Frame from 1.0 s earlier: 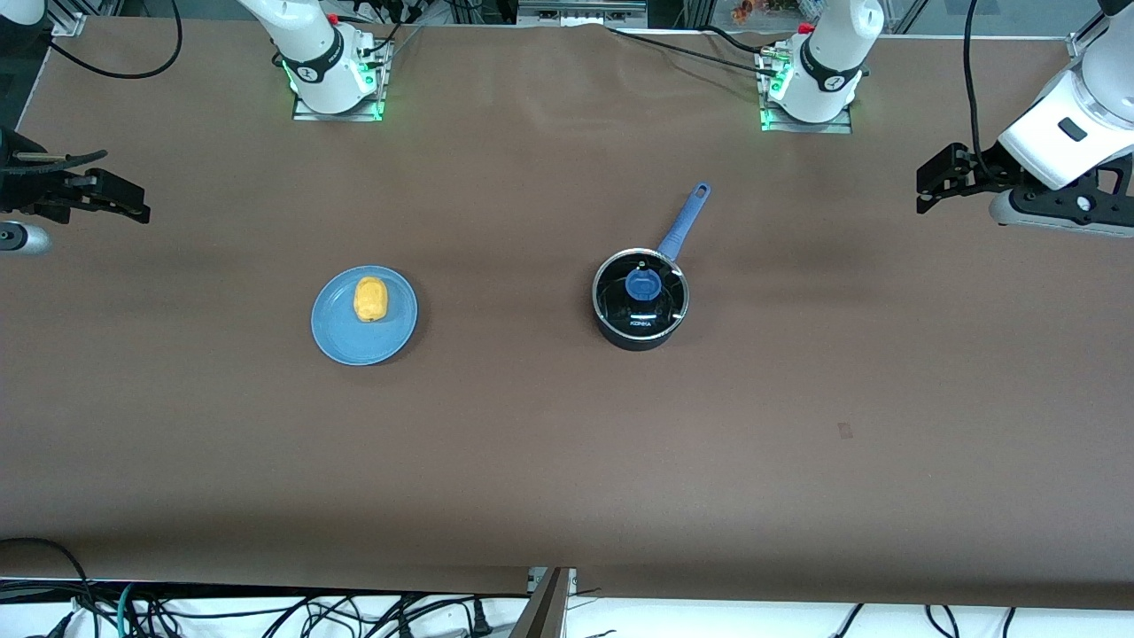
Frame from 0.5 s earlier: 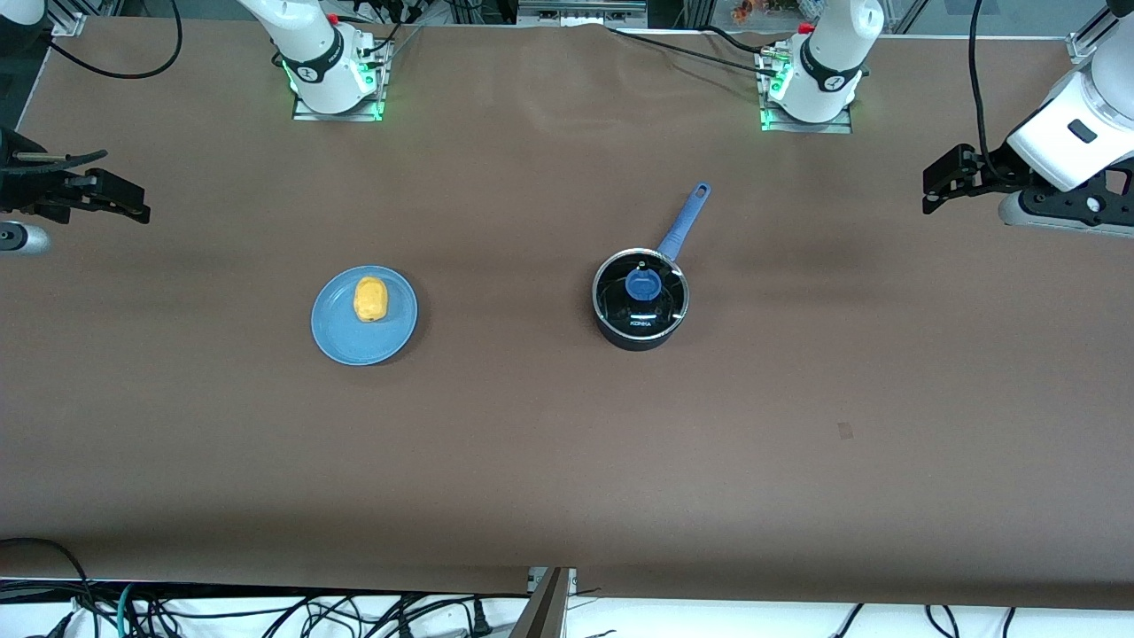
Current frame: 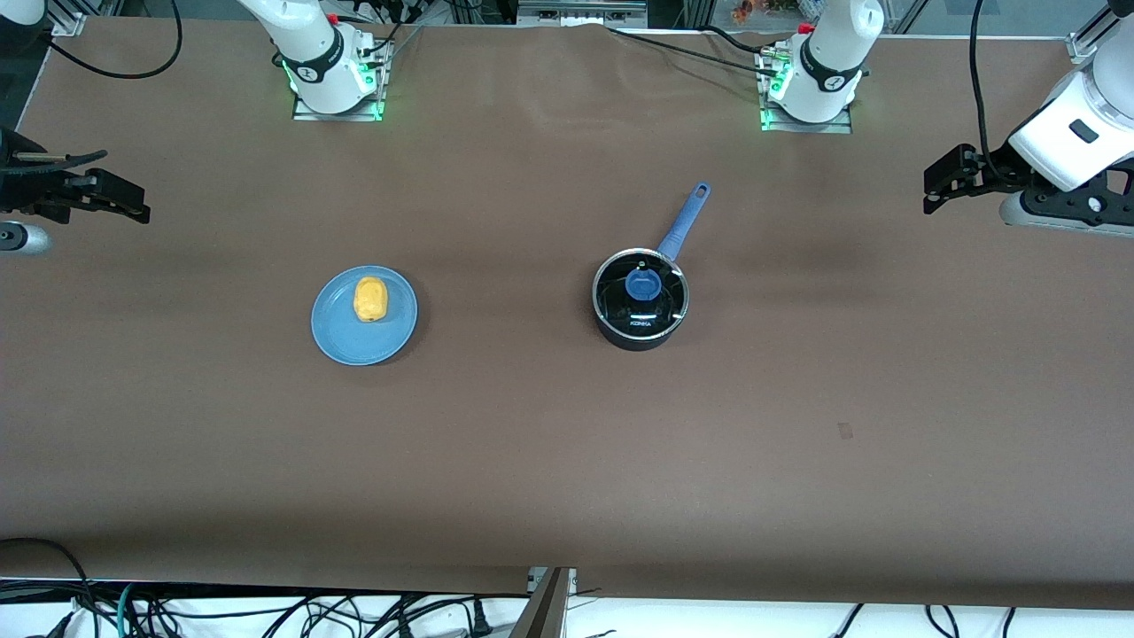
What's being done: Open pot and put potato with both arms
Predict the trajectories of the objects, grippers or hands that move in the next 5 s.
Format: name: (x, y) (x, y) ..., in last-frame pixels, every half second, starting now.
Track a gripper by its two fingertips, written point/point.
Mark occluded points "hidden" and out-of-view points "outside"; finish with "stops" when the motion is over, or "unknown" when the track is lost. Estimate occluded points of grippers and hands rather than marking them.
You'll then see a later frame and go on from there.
glass lid with blue knob: (640, 292) (640, 292) (640, 292) (640, 292) (640, 292) (640, 292) (640, 292) (640, 292) (640, 292) (672, 298) (752, 312)
robot's left gripper: (927, 207)/(1001, 216) (926, 214)/(1000, 222) (921, 215)/(992, 223) (918, 214)/(989, 222) (814, 240)/(875, 241) (679, 272)/(734, 263) (621, 276)/(670, 270) (612, 276)/(660, 272) (623, 283)/(654, 280) (637, 291)/(658, 289) (731, 298)/(754, 299)
robot's right gripper: (71, 216)/(144, 216) (71, 216)/(144, 216) (72, 217)/(145, 217) (71, 219)/(144, 219) (96, 237)/(165, 236) (170, 281)/(232, 279) (275, 309)/(327, 314) (325, 304)/(372, 310) (347, 298)/(392, 302) (347, 299)/(388, 302) (357, 307)/(386, 309)

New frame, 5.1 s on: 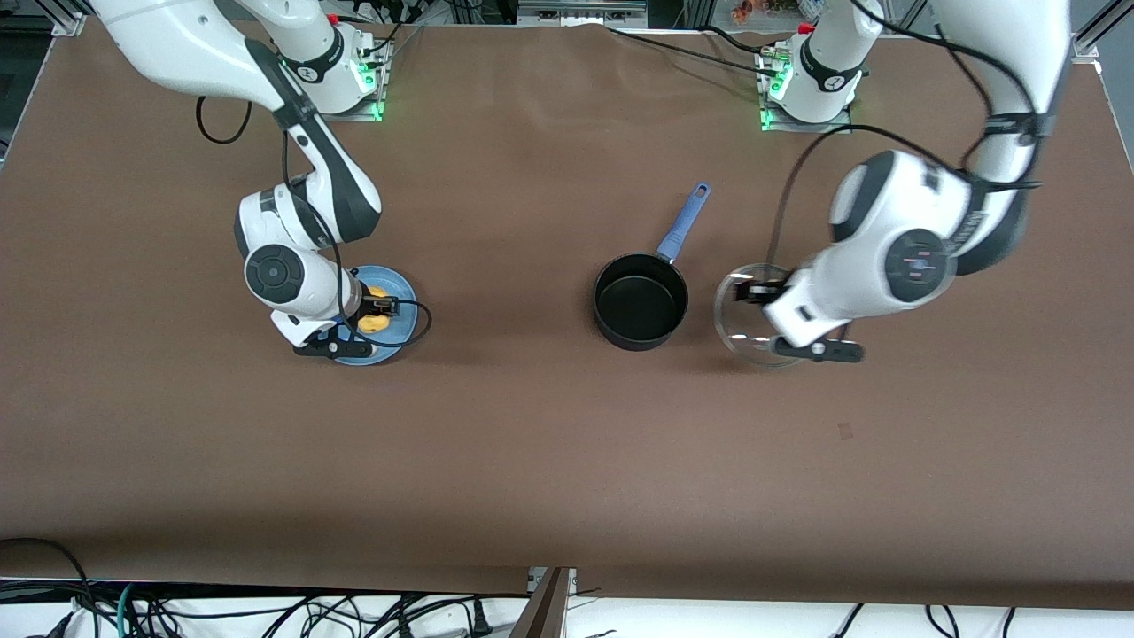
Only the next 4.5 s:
yellow potato: (374, 310) (447, 310) (591, 321) (632, 319) (643, 319) (650, 309) stops
glass lid with blue knob: (764, 314) (835, 303) (868, 326) stops
robot's left gripper: (751, 299)/(774, 301) (827, 288)/(848, 294) (862, 313)/(880, 320) (866, 316)/(902, 328) (897, 296)/(948, 312) (915, 247)/(978, 261) (921, 226)/(990, 240) (914, 219)/(984, 231) (918, 219)/(986, 228) (930, 230)/(999, 237)
robot's right gripper: (358, 310)/(387, 312) (438, 302)/(470, 306) (584, 317)/(614, 324) (627, 317)/(653, 324) (626, 305)/(662, 314) (560, 303)/(609, 316) (336, 291)/(398, 289) (136, 241)/(210, 237) (76, 192)/(155, 193) (73, 193)/(150, 193)

